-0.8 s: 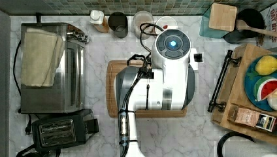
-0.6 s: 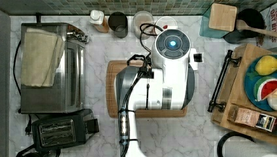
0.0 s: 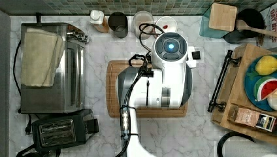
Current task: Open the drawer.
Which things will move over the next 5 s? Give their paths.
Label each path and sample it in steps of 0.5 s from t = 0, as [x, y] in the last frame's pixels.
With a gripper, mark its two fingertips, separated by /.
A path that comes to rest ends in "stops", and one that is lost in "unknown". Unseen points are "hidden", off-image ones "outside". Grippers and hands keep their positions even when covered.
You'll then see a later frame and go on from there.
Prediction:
gripper: [172, 75]/[155, 62] [182, 81]/[162, 72] [210, 79]/[191, 70] [235, 81]/[216, 71] [238, 78]/[216, 71] [235, 71]/[214, 67] [232, 73]/[213, 66] [231, 80]/[212, 72] [231, 79]/[212, 72] [225, 84]/[208, 77] [221, 86]/[205, 80]

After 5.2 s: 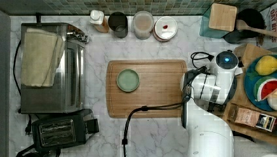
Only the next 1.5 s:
wooden drawer with black handle: [250, 90] [245, 88] [236, 85] [223, 80]
gripper: [222, 86]/[205, 80] [218, 86]/[202, 79] [206, 81]/[191, 74] [191, 76]/[176, 67]

